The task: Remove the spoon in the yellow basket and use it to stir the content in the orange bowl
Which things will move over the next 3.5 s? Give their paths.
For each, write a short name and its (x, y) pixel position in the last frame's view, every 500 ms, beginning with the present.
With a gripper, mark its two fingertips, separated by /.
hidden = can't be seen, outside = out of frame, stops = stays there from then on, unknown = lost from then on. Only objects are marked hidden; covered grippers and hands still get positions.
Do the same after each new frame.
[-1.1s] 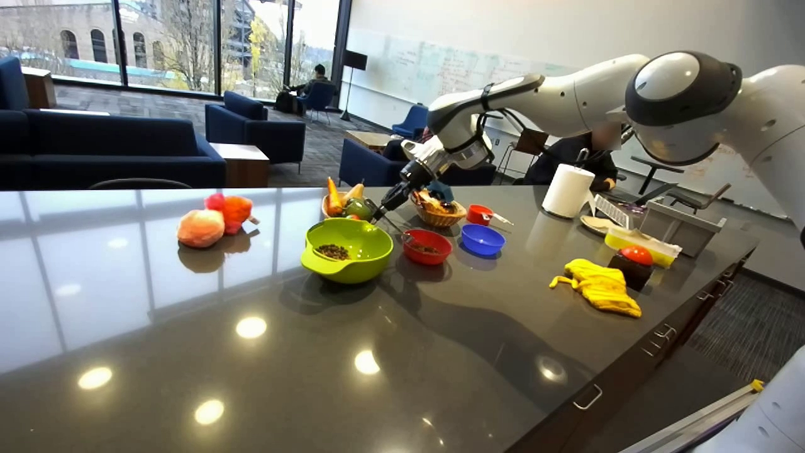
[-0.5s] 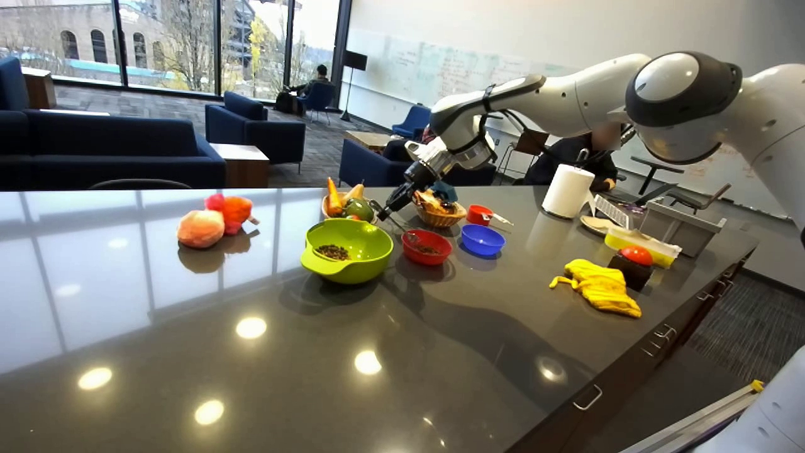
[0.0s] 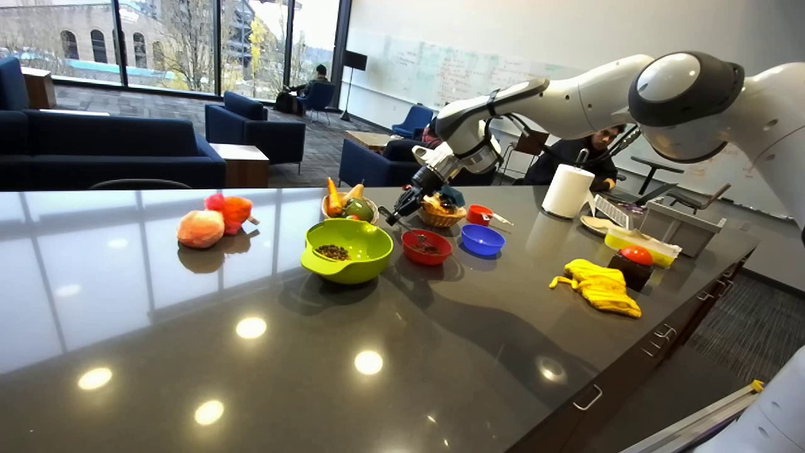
gripper: (389, 224)/(389, 224) (391, 225)/(393, 227) (394, 220)/(400, 227) (407, 215)/(414, 224) (432, 214)/(432, 223) (463, 210)/(454, 219) (488, 206)/(467, 213) (507, 211)/(477, 212)

